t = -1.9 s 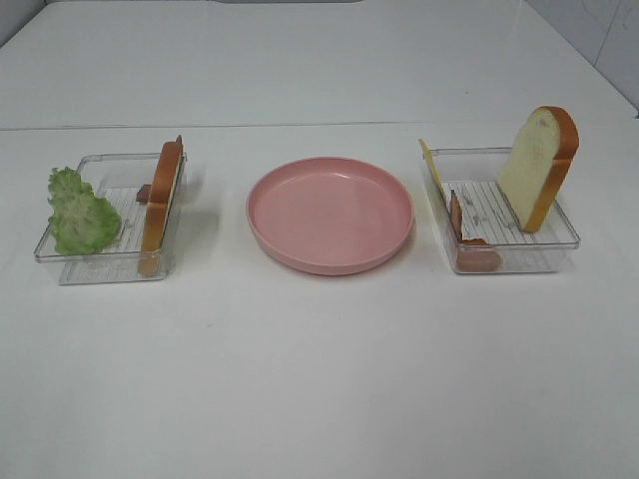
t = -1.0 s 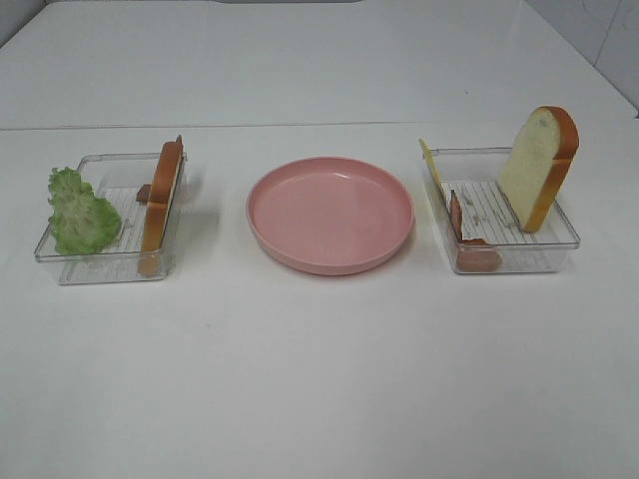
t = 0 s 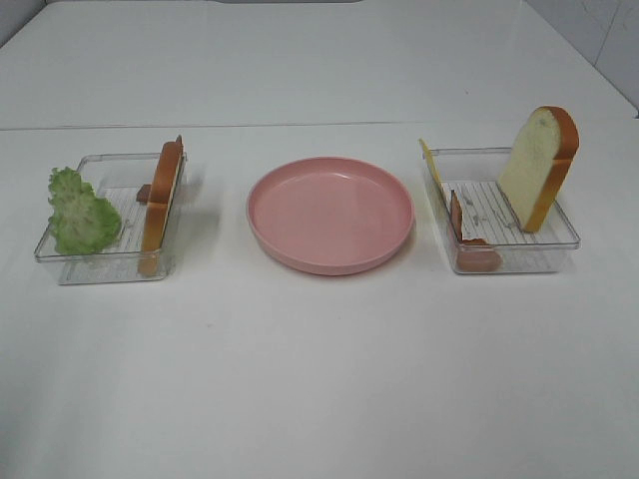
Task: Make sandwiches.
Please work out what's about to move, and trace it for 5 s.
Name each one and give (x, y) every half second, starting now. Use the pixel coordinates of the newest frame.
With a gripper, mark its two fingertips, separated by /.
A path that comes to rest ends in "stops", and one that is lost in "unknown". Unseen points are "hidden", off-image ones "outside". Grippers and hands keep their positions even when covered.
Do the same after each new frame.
white bread slice: (161, 206) (161, 206) (161, 206) (161, 206) (161, 206) (161, 206) (158, 206) (152, 209) (149, 193) (166, 132) (229, 83)
black robot gripper: outside outside (0, 62)/(102, 60) (90, 111)/(190, 115) (108, 166)/(201, 174) (118, 182)/(206, 191) (127, 191)/(200, 200) (134, 189)/(174, 196) (134, 171)/(161, 177) (149, 104)/(176, 109) (210, 54)/(234, 55)

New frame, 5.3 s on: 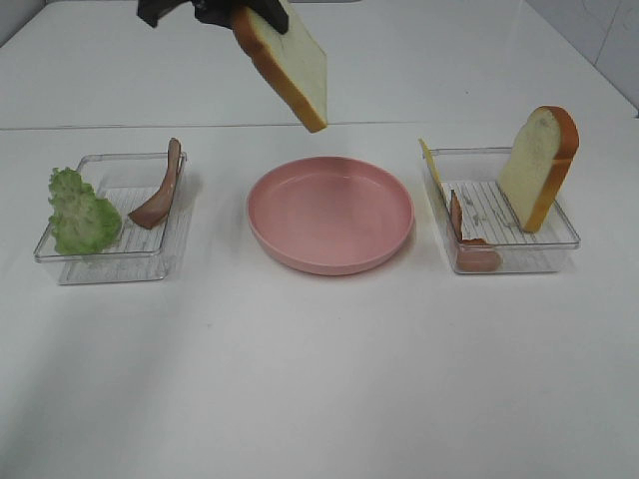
white bread slice: (284, 63) (335, 156) (348, 181) (342, 193) (336, 201) (332, 206) (323, 215) stops
black robot gripper: (264, 36)/(285, 32) (316, 139)/(337, 133) (329, 166)/(348, 158) (307, 184)/(361, 163) (286, 196)/(369, 165) (279, 170)/(359, 142) (253, 96)/(338, 74) (225, 31)/(316, 13) outside outside (0, 174)/(38, 160)

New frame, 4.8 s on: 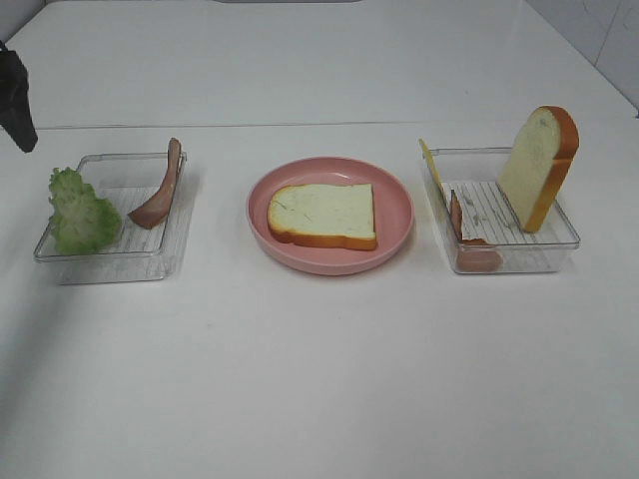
green lettuce leaf: (82, 214) (82, 214) (82, 214) (82, 214) (82, 214) (82, 214) (81, 214) (89, 199) (122, 176) (192, 138) (263, 101)
black robot gripper: (0, 165)/(29, 152) (1, 187)/(51, 173) (2, 209)/(74, 194) (3, 224)/(91, 210) (5, 214)/(88, 201) (29, 211)/(71, 204) (41, 207)/(57, 203) (57, 187)/(69, 184) (97, 161)/(106, 157) (174, 123)/(183, 118) (251, 85)/(259, 80)

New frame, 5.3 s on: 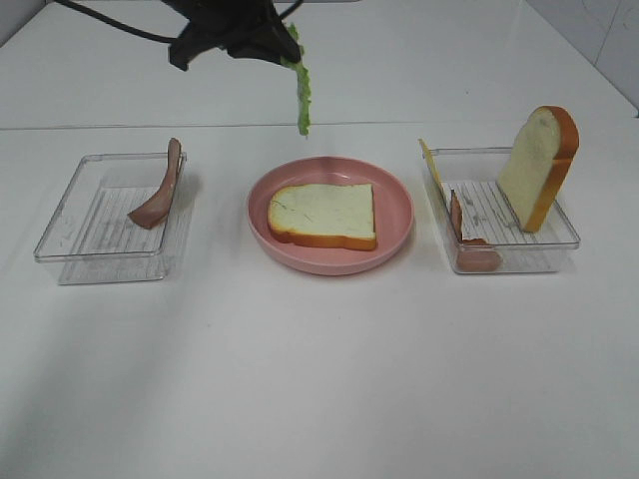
green lettuce leaf: (301, 81) (355, 139) (359, 175) (346, 184) (324, 192) (316, 198) stops
black robot gripper: (293, 65)/(300, 59) (351, 126)/(358, 120) (361, 165)/(368, 159) (338, 181)/(349, 176) (292, 198)/(310, 195) (252, 204)/(328, 189) (219, 108)/(303, 111) (151, 70)/(239, 70) (93, 60)/(182, 55) (122, 144)/(203, 140) (134, 164)/(209, 157)

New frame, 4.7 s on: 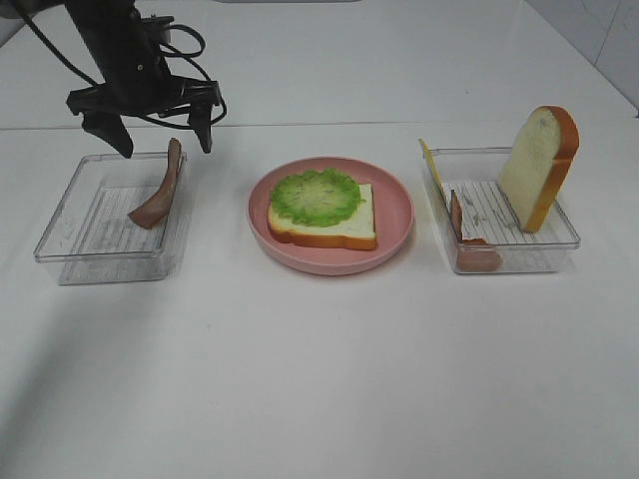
brown bacon strip: (162, 191) (162, 191) (162, 191) (162, 190) (170, 169) (185, 131) (302, 103) (372, 120) (377, 163) (366, 185) (343, 192)
black robot gripper: (129, 158)/(208, 153) (136, 167)/(210, 159) (151, 169)/(203, 162) (168, 164)/(188, 160) (179, 140)/(187, 138) (188, 100)/(196, 98) (299, 69)/(307, 65) (365, 87)/(372, 83) (366, 136)/(373, 131) (346, 163)/(353, 159) (312, 176)/(320, 172)

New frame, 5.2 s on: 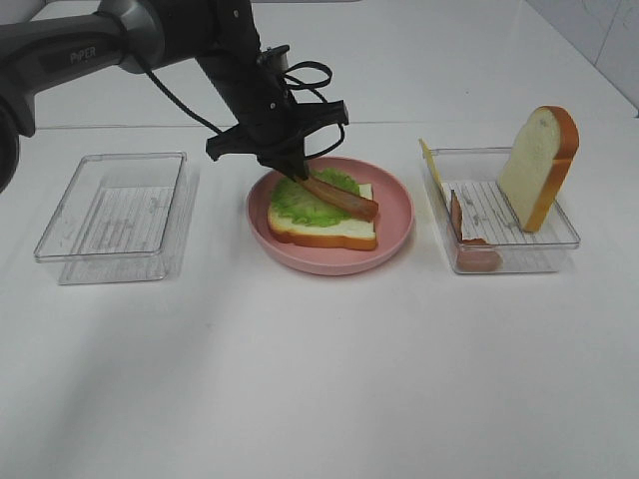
black robot gripper: (299, 181)/(307, 178) (237, 184)/(318, 175) (185, 123)/(271, 128) (103, 172)/(152, 172) (22, 221)/(32, 216) outside outside outside outside outside outside

